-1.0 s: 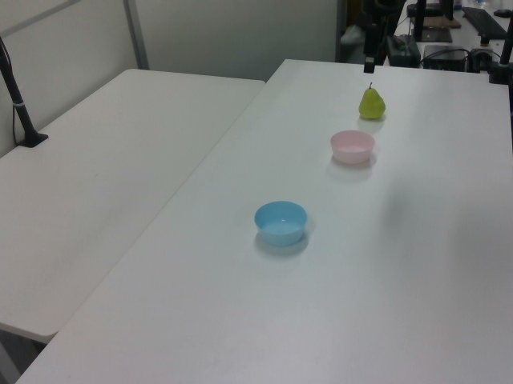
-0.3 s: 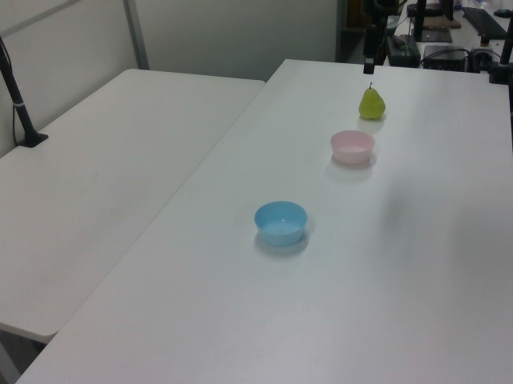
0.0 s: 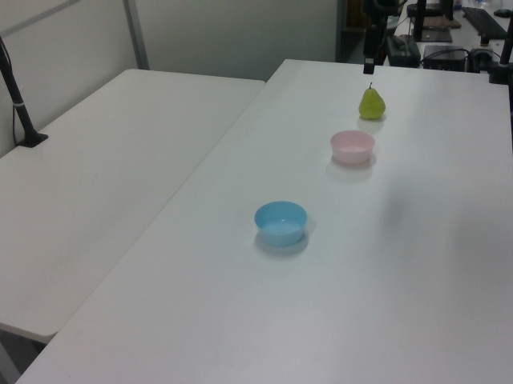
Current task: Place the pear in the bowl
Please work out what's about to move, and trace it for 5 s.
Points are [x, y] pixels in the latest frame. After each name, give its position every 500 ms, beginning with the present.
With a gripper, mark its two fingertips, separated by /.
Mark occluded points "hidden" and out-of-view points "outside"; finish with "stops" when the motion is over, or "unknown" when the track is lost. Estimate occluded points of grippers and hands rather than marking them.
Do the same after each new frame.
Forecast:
green pear: [372, 105] [372, 105] [372, 105] [372, 105] [372, 105] [372, 105] [373, 99] [370, 77] [357, 57] [349, 97] [352, 130]
gripper: [374, 62]/[368, 74] [374, 61]/[369, 74] [386, 44]/[384, 56] [386, 44]/[381, 60] [380, 70]/[374, 86] [376, 93]/[371, 108] [375, 101]/[372, 111] [379, 69]/[375, 78] [362, 54]/[358, 62] [353, 92]/[350, 101] [356, 125]/[353, 136]

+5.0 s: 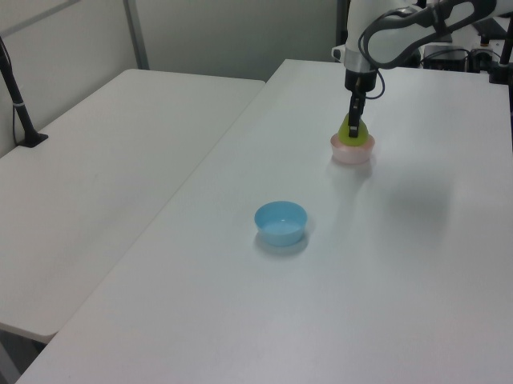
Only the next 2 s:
gripper: [356, 127]/[353, 137] [355, 136]/[352, 147] [354, 120]/[350, 136] [372, 60]/[368, 74] [378, 51]/[371, 59]

